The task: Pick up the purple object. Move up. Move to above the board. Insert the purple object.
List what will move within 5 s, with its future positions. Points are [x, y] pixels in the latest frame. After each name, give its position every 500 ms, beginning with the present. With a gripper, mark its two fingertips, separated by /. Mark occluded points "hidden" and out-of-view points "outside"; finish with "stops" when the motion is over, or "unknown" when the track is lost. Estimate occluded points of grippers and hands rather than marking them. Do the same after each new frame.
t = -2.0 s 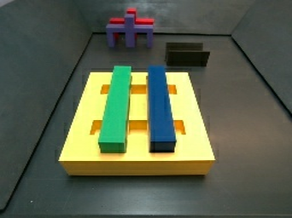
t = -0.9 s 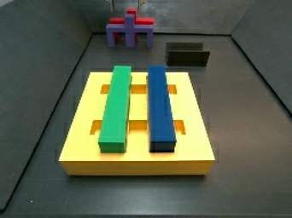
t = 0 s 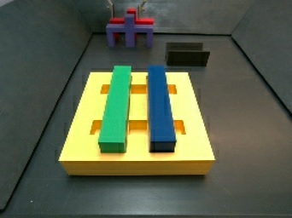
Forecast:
purple three-legged block: [130, 31] [130, 31] [125, 30] [127, 28] [128, 28] [127, 22] [126, 11] hidden hidden [136, 1] [137, 7]
robot gripper: [113, 18]/[139, 18] [113, 20]/[138, 20] [120, 21]/[131, 22] [122, 19]/[133, 20] [122, 19]/[134, 20] [121, 13]/[133, 14] [120, 1]/[132, 2] outside outside outside outside

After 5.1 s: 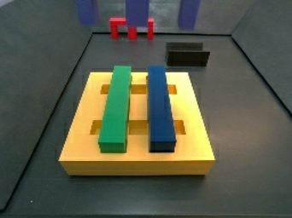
purple three-legged block: [137, 8] [144, 47] [146, 74] [141, 83] [135, 91] [133, 91] [132, 90] [136, 90] [137, 96] [138, 103] [138, 111]
robot gripper: outside outside [130, 58]/[163, 58] [125, 68]/[157, 68] [119, 79]/[150, 79] [117, 78]/[148, 78] [117, 77]/[148, 78] [121, 78]/[151, 78] [122, 84]/[151, 84] [124, 91]/[153, 92] [125, 101]/[151, 101]

